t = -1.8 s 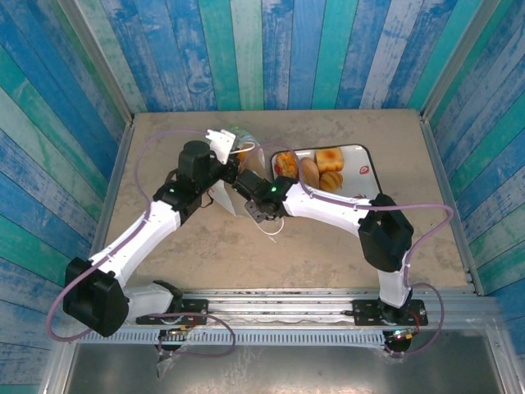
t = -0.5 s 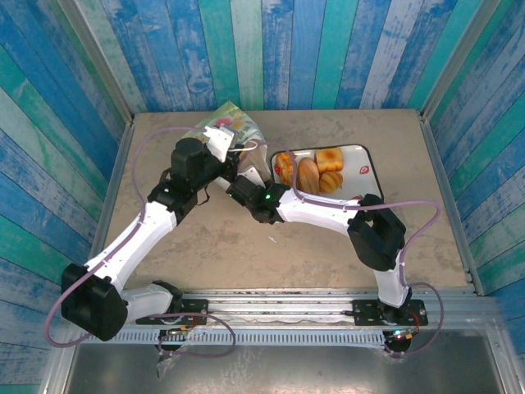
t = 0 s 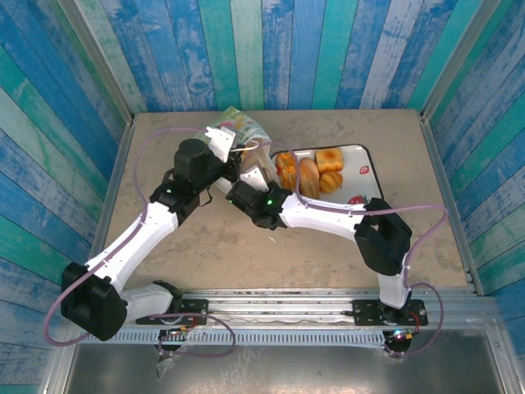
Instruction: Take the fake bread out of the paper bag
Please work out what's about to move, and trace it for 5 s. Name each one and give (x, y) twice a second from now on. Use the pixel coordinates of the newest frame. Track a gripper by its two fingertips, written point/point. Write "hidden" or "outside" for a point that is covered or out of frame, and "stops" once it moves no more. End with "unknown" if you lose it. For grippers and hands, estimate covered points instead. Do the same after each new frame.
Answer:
paper bag: (231, 155) (232, 157) (229, 154) (233, 163) (231, 171) (229, 172) (225, 173) stops
tongs with white tips: (260, 182) (260, 182) (254, 184) (252, 190) (254, 197) (256, 197) (257, 199) (272, 202) (321, 204) (347, 215) (343, 222)
striped oblong bread roll: hidden hidden hidden (242, 153) (241, 157) (239, 159) (236, 161) (254, 161) (317, 159) (349, 175) (343, 188)
robot's left gripper: (245, 147)/(245, 147) (245, 149)/(245, 149) (245, 148)/(245, 148) (242, 145)/(242, 145) (236, 143)/(236, 143) (237, 144)/(237, 144) (233, 142)/(233, 142) (225, 139)/(225, 139) (223, 139)/(223, 139) (224, 139)/(224, 139) (228, 140)/(228, 140)
robot's right gripper: (262, 193)/(274, 186) (260, 195)/(272, 187) (259, 197)/(266, 192) (258, 198)/(265, 193) (255, 205)/(262, 201) (256, 207)/(263, 204) (253, 206)/(259, 204) (264, 216)/(270, 214) (323, 210)/(329, 211) (344, 225)/(349, 228) (338, 233)/(342, 236)

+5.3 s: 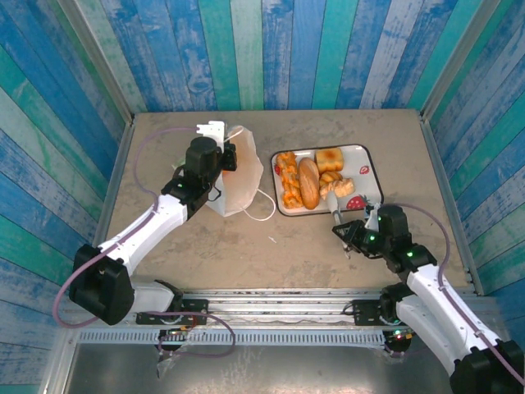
tongs with white tips: (338, 222) (338, 224) (339, 225) (344, 227) (347, 230) (351, 231) (355, 231) (354, 229) (350, 227) (332, 214) (285, 195)
striped oblong bread roll: (337, 189) (337, 191) (338, 194) (340, 197) (340, 199) (340, 200) (340, 200) stops
robot's left gripper: (228, 140)/(228, 140) (228, 140)/(228, 140) (229, 140)/(229, 140) (229, 140)/(229, 140) (229, 140)/(229, 140) (229, 140)/(229, 140) (229, 140)/(229, 140) (229, 140)/(229, 140) (229, 140)/(229, 140) (233, 141)/(233, 141) (238, 143)/(238, 143)
robot's right gripper: (334, 229)/(338, 232) (333, 230)/(338, 234) (336, 233)/(343, 239) (340, 235)/(348, 242) (342, 239)/(351, 247) (348, 242)/(355, 246) (351, 237)/(357, 241) (346, 233)/(352, 236) (347, 235)/(353, 238) (329, 222)/(335, 224) (279, 206)/(285, 207)

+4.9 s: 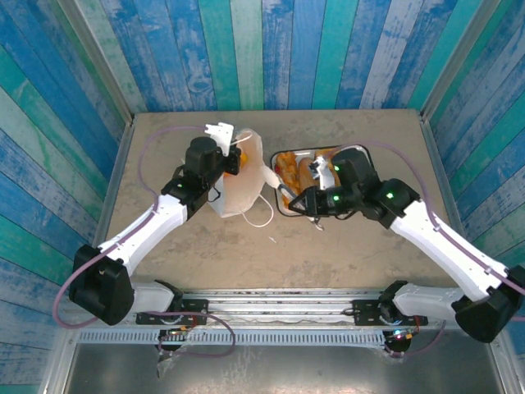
tongs with white tips: (291, 196) (267, 193) (258, 195) (250, 196) (253, 192) (256, 192) (256, 193) (255, 194) (249, 200) (246, 197) (248, 201)
orange bun: (238, 159) (244, 159) (249, 161) (248, 162) (248, 161) (249, 161) (250, 161) stops
robot's left gripper: (236, 142)/(236, 142) (243, 148)/(243, 148) stops
robot's right gripper: (290, 207)/(296, 207) (262, 202)/(269, 201) (258, 204)/(266, 202) (248, 204)/(259, 202) (251, 202)/(261, 200) (251, 204)/(261, 201) (256, 200)/(266, 197) (252, 199)/(262, 197) (247, 209)/(257, 207) (244, 205)/(254, 204) (249, 211)/(259, 210)

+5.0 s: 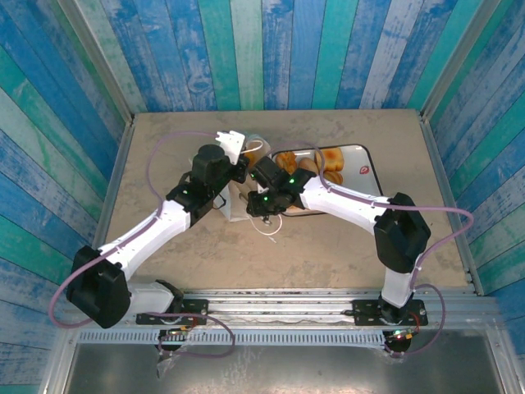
paper bag: (238, 176) (238, 175) (240, 174) (242, 173) (245, 170) (246, 169) (242, 170) (233, 174) (227, 172) (221, 171) (216, 170)
tongs with white tips: (249, 201) (245, 198) (242, 196) (242, 196) (247, 196) (249, 194) (248, 192) (247, 189) (257, 193) (267, 197) (286, 196)
robot's left gripper: (245, 149)/(245, 149) (246, 149)/(246, 149) (243, 147)/(243, 147) (242, 147)/(242, 147) (247, 148)/(247, 148) (248, 147)/(248, 147) (248, 146)/(248, 146) (243, 149)/(243, 149) (236, 146)/(236, 146) (230, 145)/(230, 145) (225, 141)/(225, 141)
robot's right gripper: (249, 210)/(258, 209) (243, 206)/(253, 205) (242, 204)/(253, 203) (240, 204)/(251, 203) (244, 205)/(251, 204) (246, 202)/(253, 201) (244, 195)/(251, 194) (245, 194)/(252, 193) (255, 202)/(262, 202) (265, 206)/(271, 205) (279, 210)/(286, 210)

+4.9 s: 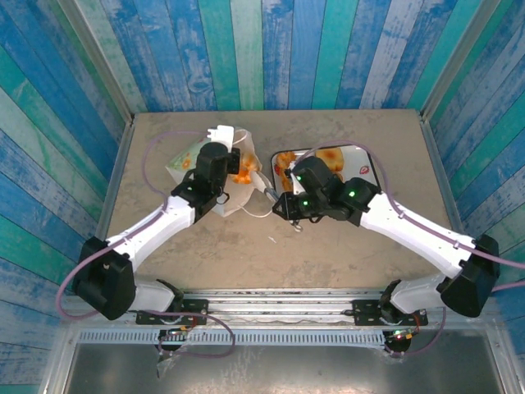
tongs with white tips: (275, 199) (315, 187) (352, 180) (371, 180) (374, 180) (372, 179) (371, 179) (370, 180) (351, 186) (307, 196) (272, 198)
ring-shaped bread: (243, 170) (292, 149) (335, 142) (357, 150) (360, 153) (357, 155) stops
robot's left gripper: (226, 142)/(226, 142) (221, 140)/(221, 140) (225, 142)/(225, 142) (232, 145)/(232, 145) (233, 145)/(233, 145) (235, 146)/(235, 146) (235, 146)/(235, 146) (235, 146)/(235, 146) (238, 146)/(238, 146) stops
robot's right gripper: (274, 209)/(281, 209) (299, 207)/(306, 207) (356, 183)/(362, 187) (365, 185)/(370, 189) (369, 184)/(373, 189) (366, 184)/(370, 189) (365, 182)/(370, 189) (369, 178)/(374, 185) (351, 192)/(356, 196) (308, 209)/(314, 211) (271, 207)/(278, 207)

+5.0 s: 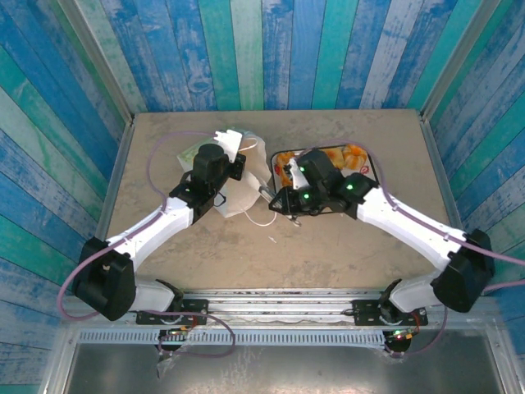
tongs with white tips: (272, 198) (257, 191) (251, 187) (248, 183) (246, 178) (244, 175) (244, 175) (244, 176) (260, 184) (267, 192) (270, 199)
robot's left gripper: (239, 147)/(239, 147) (241, 148)/(241, 148) (243, 149)/(243, 149) (244, 150)/(244, 150) (244, 149)/(244, 149) (245, 148)/(245, 148) (249, 151)/(249, 151) (245, 149)/(245, 149) (240, 147)/(240, 147) stops
robot's right gripper: (270, 207)/(278, 207) (254, 199)/(263, 198) (253, 195)/(263, 194) (249, 185)/(258, 186) (247, 185)/(257, 186) (244, 181)/(253, 183) (245, 184)/(251, 185) (248, 181)/(254, 182) (255, 188)/(261, 188) (266, 202)/(272, 202) (267, 215)/(273, 214)

